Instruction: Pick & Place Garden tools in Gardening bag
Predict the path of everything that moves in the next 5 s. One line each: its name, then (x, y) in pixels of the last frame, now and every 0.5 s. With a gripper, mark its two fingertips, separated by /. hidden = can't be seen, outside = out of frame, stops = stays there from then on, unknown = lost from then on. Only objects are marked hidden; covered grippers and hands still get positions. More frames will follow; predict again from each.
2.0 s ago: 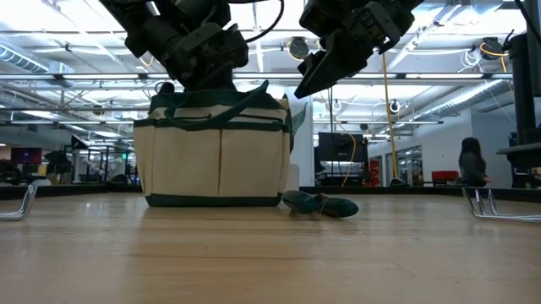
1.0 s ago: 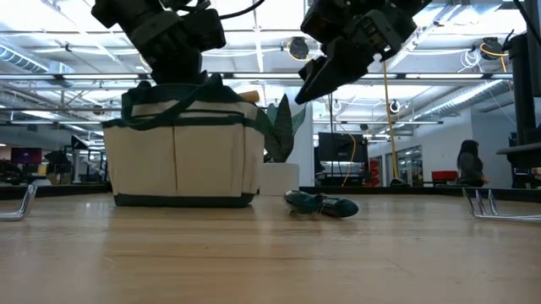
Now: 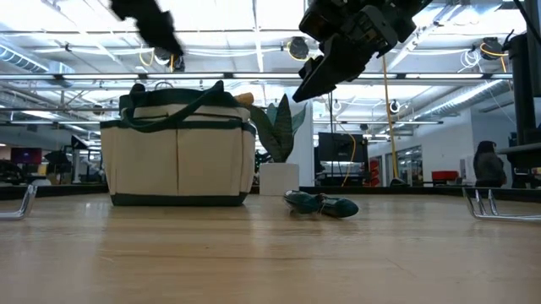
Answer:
wooden-handled hand rake: (0, 208) (0, 208) (0, 208) (0, 208) (0, 208) (0, 208) (46, 206) (75, 157) (129, 71) (172, 75) (167, 100)
robot's left gripper: (187, 54)/(177, 38) (92, 83)/(78, 58) outside outside outside outside (33, 220)/(28, 217) (93, 167)/(88, 163) (139, 70)/(135, 67) (180, 70)/(179, 70) (184, 94)/(182, 94)

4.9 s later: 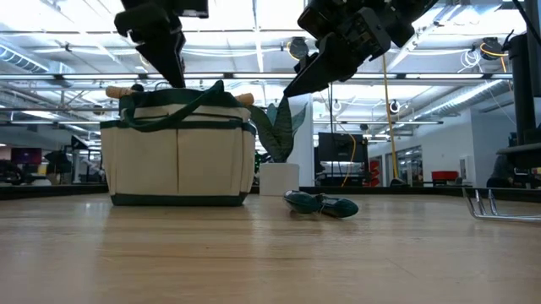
beige and green gardening bag: (178, 148) (178, 148) (178, 148) (178, 148) (179, 148) (180, 148) (180, 148) (180, 148) (173, 149) (164, 150) (159, 150)
wooden-handled hand rake: (167, 100) (167, 100) (167, 100) (168, 101) (170, 101) (173, 101) (207, 57) (203, 86) (190, 124) hidden hidden
wooden-handled garden tool: (213, 114) (213, 114) (213, 114) (213, 114) (213, 114) (215, 113) (215, 113) (215, 113) (205, 122) (197, 123) (192, 124)
robot's left gripper: (183, 89)/(182, 89) (181, 97)/(179, 96) (175, 102)/(169, 98) (174, 106)/(170, 103) (181, 114)/(178, 113) (186, 108)/(184, 108) (226, 40)/(225, 37) (221, 95)/(220, 94) (196, 120)/(194, 119) (183, 136)/(180, 135) (186, 129)/(182, 126)
robot's right gripper: (295, 88)/(287, 94) (291, 85)/(284, 90) (290, 83)/(283, 89) (290, 83)/(283, 89) (290, 83)/(283, 89) (290, 84)/(283, 89) (290, 83)/(283, 89) (290, 83)/(283, 89) (287, 80)/(280, 85) (278, 68)/(271, 73) (278, 69)/(271, 73)

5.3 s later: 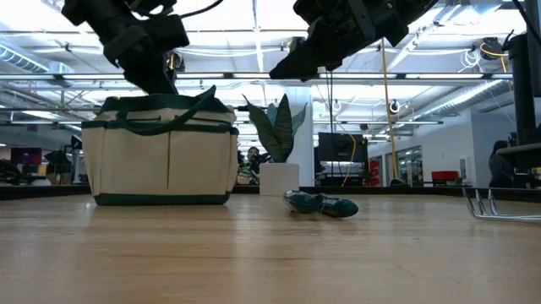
wooden-handled three-prong cultivator: (539, 212) (539, 212) (539, 212) (539, 212) (539, 212) (539, 212) (539, 212) (539, 211) (477, 179) (412, 147) (357, 121)
robot's left gripper: (186, 112)/(182, 109) (203, 70)/(198, 65) (216, 64)/(211, 57) (216, 76)/(212, 70) (223, 70)/(219, 64) (223, 71)/(220, 66) (223, 72)/(220, 67) (223, 72)/(220, 67) (220, 71)/(216, 66) (202, 84)/(198, 80) (199, 84)/(195, 80)
robot's right gripper: (279, 68)/(272, 76) (313, 82)/(299, 98) (437, 131)/(424, 147) outside/(528, 137) outside outside outside outside (516, 200)/(513, 204) (414, 139)/(413, 143) (361, 126)/(360, 128)

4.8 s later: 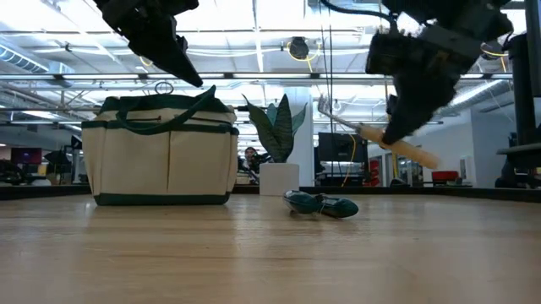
beige and green gardening bag: (160, 150) (160, 150) (159, 150) (153, 150) (149, 149) (151, 150) (170, 150) (214, 151) (246, 152) (258, 153) (268, 154)
wooden-handled three-prong cultivator: (379, 136) (325, 99) (277, 72) (259, 64) (244, 57) (244, 57) (244, 57) (240, 59) (244, 74) (259, 108) (270, 135)
wooden-handled garden tool: (192, 124) (192, 124) (191, 124) (185, 123) (180, 122) (182, 122) (190, 122) hidden hidden hidden hidden
robot's left gripper: (202, 84)/(198, 80) (195, 71)/(191, 65) (156, 81)/(151, 75) (94, 105)/(89, 101) (71, 98)/(65, 92) (36, 125)/(30, 125) (116, 142)/(111, 143) (168, 117)/(167, 116) (176, 108)/(174, 105) (197, 85)/(197, 82) (211, 67)/(212, 62)
robot's right gripper: (387, 141)/(385, 143) (335, 108)/(335, 108) (275, 78)/(276, 77) (248, 76)/(250, 74) (249, 74)/(250, 73) (249, 74)/(250, 73) (247, 71)/(250, 70) (238, 53)/(240, 53) (252, 97)/(254, 96) (263, 112)/(264, 109) (263, 116)/(265, 109)

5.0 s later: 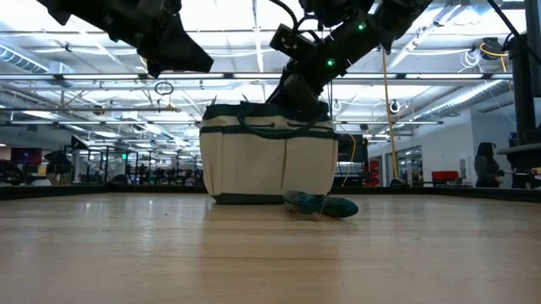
green pruning shears: (320, 204) (320, 204) (320, 204) (320, 204) (320, 204) (320, 204) (320, 204) (320, 204) (323, 204) (332, 203) (341, 197)
robot's left gripper: (211, 67)/(212, 62) (211, 79)/(213, 75) (218, 119)/(220, 118) (215, 126)/(217, 125) (215, 101)/(217, 98) (207, 75)/(208, 71) (208, 71)/(209, 67) (213, 63)/(214, 59) (215, 58)/(216, 55) (215, 59)/(215, 56) (213, 62)/(213, 59)
robot's right gripper: (263, 116)/(265, 109) (251, 108)/(252, 104) (251, 107)/(251, 104) (243, 92)/(243, 89) (259, 92)/(259, 98) (293, 116)/(298, 128) (329, 158)/(338, 169) (318, 160)/(328, 171) (325, 192)/(337, 200) (332, 202)/(342, 205) (362, 215)/(361, 213)

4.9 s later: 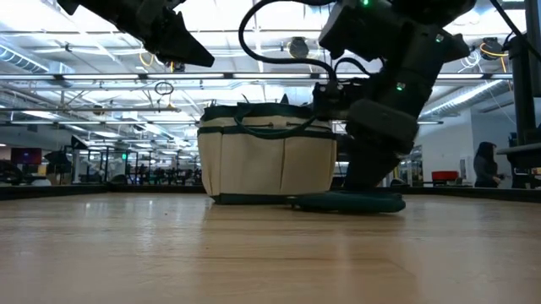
green pruning shears: (340, 202) (345, 177) (324, 111) (311, 71) (322, 47) (290, 28) (268, 11) (250, 30) (260, 81) (261, 18) (251, 35)
robot's left gripper: (213, 62)/(213, 59) (213, 62)/(213, 59) (213, 70)/(211, 67) (224, 102)/(222, 101) (228, 102)/(225, 103) (225, 105)/(224, 105) (227, 103)/(227, 103) (227, 104)/(227, 104) (222, 109)/(222, 109) (222, 109)/(222, 109) (225, 105)/(224, 105)
robot's right gripper: (360, 216)/(360, 214) (358, 183)/(356, 182) (326, 93)/(324, 93) (322, 86)/(320, 85) (337, 69)/(334, 71) (287, 34)/(286, 34) (267, 26)/(268, 26) (255, 20)/(256, 20) (269, 77)/(269, 75) (265, 10)/(267, 10) (252, 18)/(254, 19)

